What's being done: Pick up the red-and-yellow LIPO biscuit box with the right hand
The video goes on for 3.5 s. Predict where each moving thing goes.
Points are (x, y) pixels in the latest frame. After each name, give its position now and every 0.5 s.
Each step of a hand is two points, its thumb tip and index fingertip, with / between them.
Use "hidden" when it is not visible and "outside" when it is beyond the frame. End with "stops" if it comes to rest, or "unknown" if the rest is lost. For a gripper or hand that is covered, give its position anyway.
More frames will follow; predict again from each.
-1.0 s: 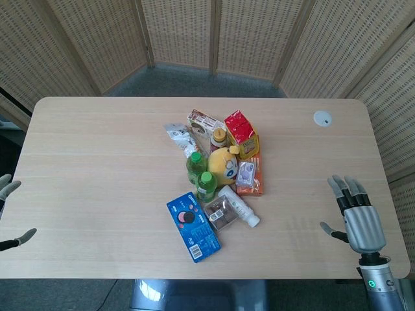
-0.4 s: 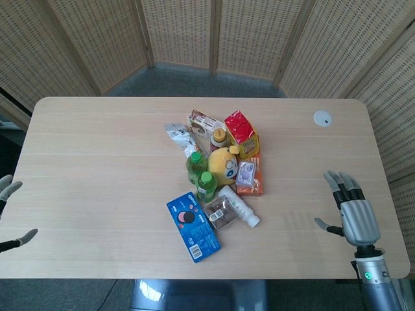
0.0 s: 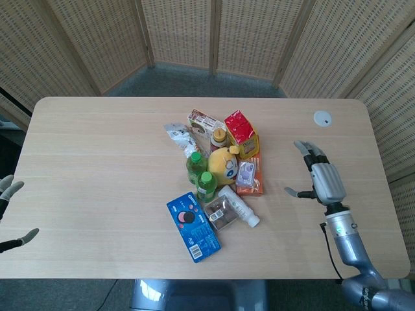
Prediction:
red-and-yellow LIPO biscuit package: (243, 135) (243, 135) (243, 135) (243, 135) (243, 136) (241, 136) (237, 122) (233, 111)
right robot hand: (285, 189)/(294, 143) (263, 163)/(274, 121) (247, 147)/(264, 108) (236, 148)/(254, 109) (232, 142)/(247, 114) (229, 135)/(244, 115) (225, 122)/(240, 101) (220, 111)/(237, 88)

